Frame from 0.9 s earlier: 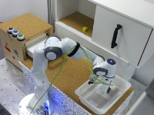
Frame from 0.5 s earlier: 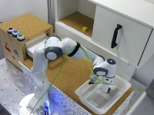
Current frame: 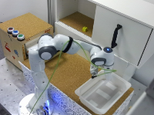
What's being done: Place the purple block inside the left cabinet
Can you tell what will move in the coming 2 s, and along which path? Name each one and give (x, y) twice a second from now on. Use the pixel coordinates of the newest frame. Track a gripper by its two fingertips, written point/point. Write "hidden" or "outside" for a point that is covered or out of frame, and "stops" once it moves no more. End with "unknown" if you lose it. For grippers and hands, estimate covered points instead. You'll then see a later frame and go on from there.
gripper: (109, 76)/(109, 73) (97, 60)/(96, 57) (82, 47)/(79, 45) (71, 34)/(68, 33) (68, 24)/(65, 22)

